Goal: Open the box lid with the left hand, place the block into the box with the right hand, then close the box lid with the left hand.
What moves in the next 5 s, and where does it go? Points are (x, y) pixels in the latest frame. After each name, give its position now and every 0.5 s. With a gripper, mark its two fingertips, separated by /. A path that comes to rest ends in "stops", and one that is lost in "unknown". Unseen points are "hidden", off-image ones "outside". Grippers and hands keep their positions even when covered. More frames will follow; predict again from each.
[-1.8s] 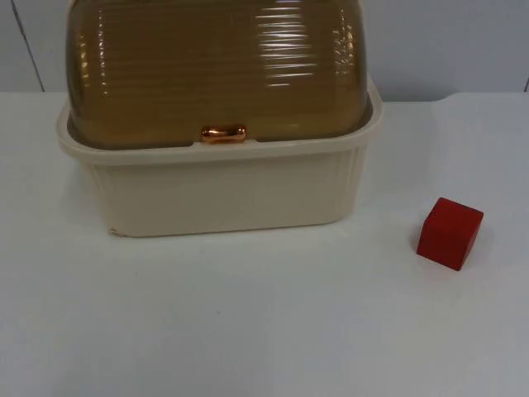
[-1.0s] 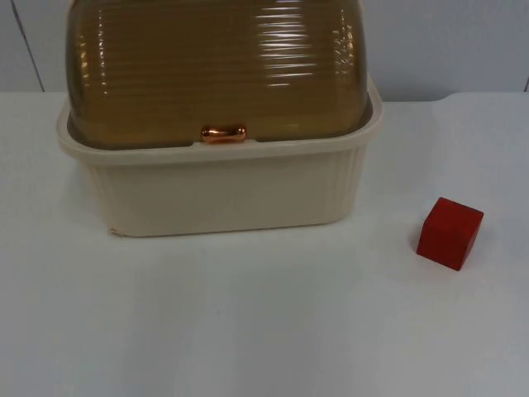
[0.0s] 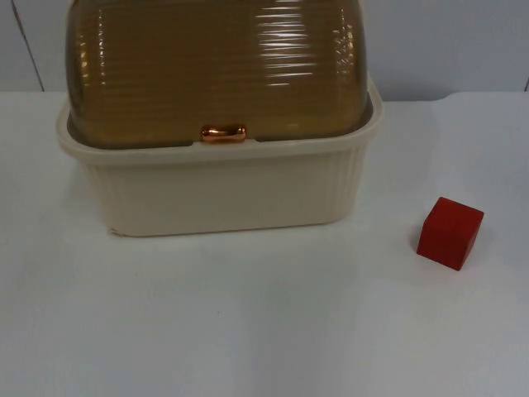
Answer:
translucent brown box lid with copper handle: (217, 63) (217, 63) (217, 63) (217, 63) (217, 63) (217, 63) (217, 63) (217, 63) (217, 61) (217, 53) (217, 18)
robot's left gripper: outside outside/(159, 111) outside/(278, 102) (221, 97)/(239, 193) (222, 107)/(241, 200) (232, 152)/(234, 158) (245, 149)/(245, 149) (210, 154)/(210, 155) (220, 146)/(220, 147) (222, 137)/(222, 137) (223, 52)/(223, 53)

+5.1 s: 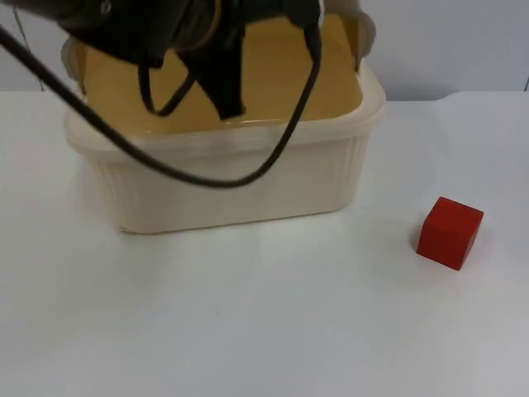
robot's left gripper: (223, 27)/(223, 27) outside (231, 32)/(231, 33) (226, 45)/(226, 45) (205, 20)/(206, 20) outside outside outside outside outside outside

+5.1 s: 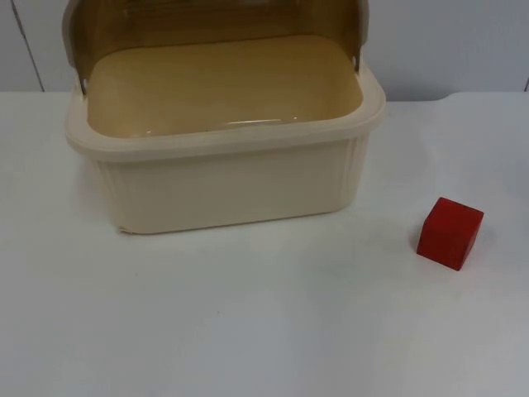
red cube block: (450, 233) (450, 233) (450, 233) (450, 233) (450, 233) (449, 226) (448, 219) (473, 155) hidden hidden (349, 10)
robot's right gripper: outside outside (473, 232)/(508, 183) (438, 236)/(467, 191) (456, 266)/(477, 218) (456, 262)/(478, 213) (456, 238)/(472, 214) (475, 171)/(502, 153) outside outside (363, 12)/outside

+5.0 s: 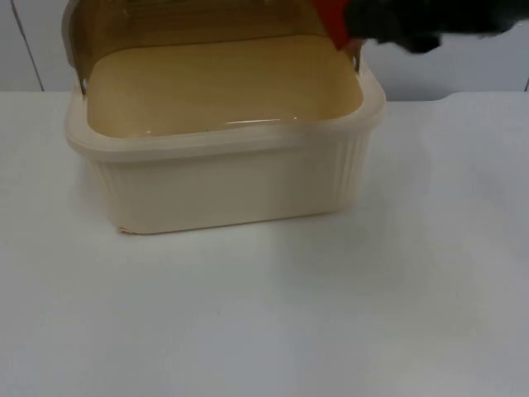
red cube block: (349, 10) (274, 43) (260, 60) hidden hidden hidden hidden hidden hidden hidden hidden
robot's right gripper: (363, 12)/outside (270, 67)/(305, 48) (244, 89)/(278, 77) (240, 100)/(299, 80) (249, 91)/(311, 65) (311, 52)/(382, 30) outside outside stops

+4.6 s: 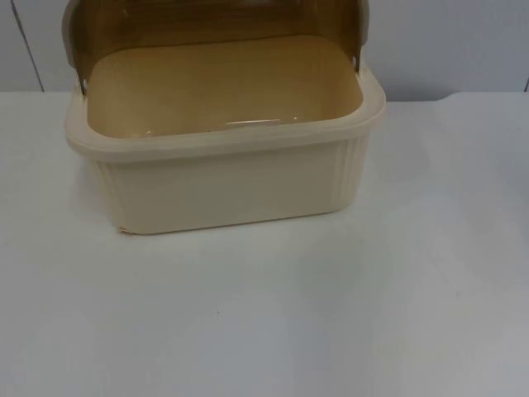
translucent brown box lid with copper handle: (215, 15) (215, 15) (215, 15) (215, 15) (215, 15) (215, 15) (215, 15) (215, 15) (215, 15) (216, 11) (221, 40)
robot's left gripper: outside outside outside outside outside outside outside outside outside outside (223, 77)/(223, 77)

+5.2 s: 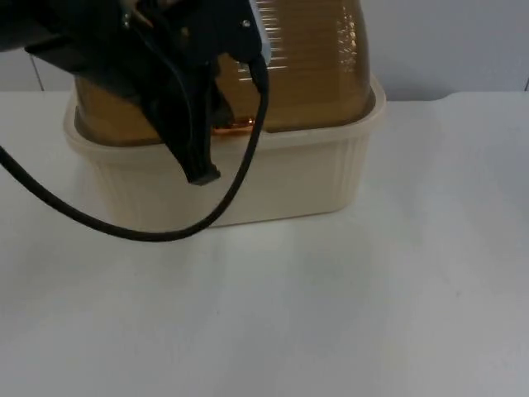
robot's left gripper: (227, 127)/(227, 127) outside outside stops

